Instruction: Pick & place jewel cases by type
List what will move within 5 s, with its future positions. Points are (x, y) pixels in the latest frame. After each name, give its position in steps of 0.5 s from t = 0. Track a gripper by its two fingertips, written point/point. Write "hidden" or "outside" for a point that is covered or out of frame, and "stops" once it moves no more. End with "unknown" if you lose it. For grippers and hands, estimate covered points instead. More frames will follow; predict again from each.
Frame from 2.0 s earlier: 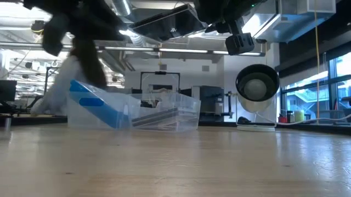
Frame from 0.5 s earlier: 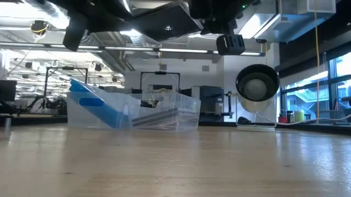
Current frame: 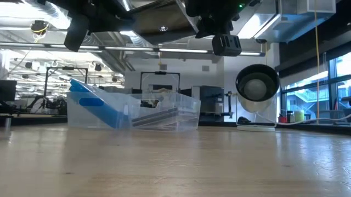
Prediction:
robot's left gripper: (133, 21)/(132, 30) (131, 21)/(131, 24) (131, 21)/(131, 23) (133, 18)/(132, 20) outside outside outside outside outside outside outside
robot's right gripper: (196, 37)/(195, 33) (195, 39)/(194, 35) (195, 44)/(192, 28) (218, 18)/(218, 2) (260, 26)/(260, 18) outside outside outside outside outside outside

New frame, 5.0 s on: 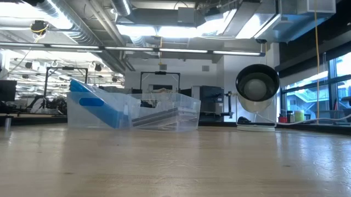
black jewel case: hidden hidden hidden hidden hidden hidden hidden hidden hidden (167, 40) (176, 68)
robot's left gripper: outside outside outside outside outside outside outside (94, 5)/outside (83, 25)/(58, 14) (74, 32)/(46, 19) (75, 31)/(46, 19)
robot's right gripper: outside outside outside outside outside outside outside outside (167, 16)/(167, 11) (177, 31)/(177, 26) (189, 62)/(187, 58)

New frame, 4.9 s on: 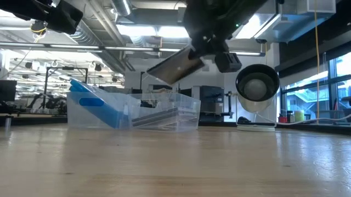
black jewel case: (176, 65) (174, 82) (168, 94) (162, 105) (160, 110) stops
robot's left gripper: (75, 31)/(46, 19) (75, 31)/(46, 19) (75, 31)/(46, 20) (75, 31)/(46, 20) (75, 31)/(47, 20) (94, 16)/outside (92, 14)/outside (88, 24)/(73, 11) (93, 31)/(81, 22) stops
robot's right gripper: (189, 58)/(188, 54) (187, 72)/(185, 69) (187, 88)/(185, 85) (185, 94)/(181, 89) (185, 82)/(178, 67) (247, 46)/(234, 53) (275, 45)/(260, 55) (281, 34)/(267, 45) (294, 25)/(277, 33) (305, 19)/(283, 29) (305, 26)/(283, 39)

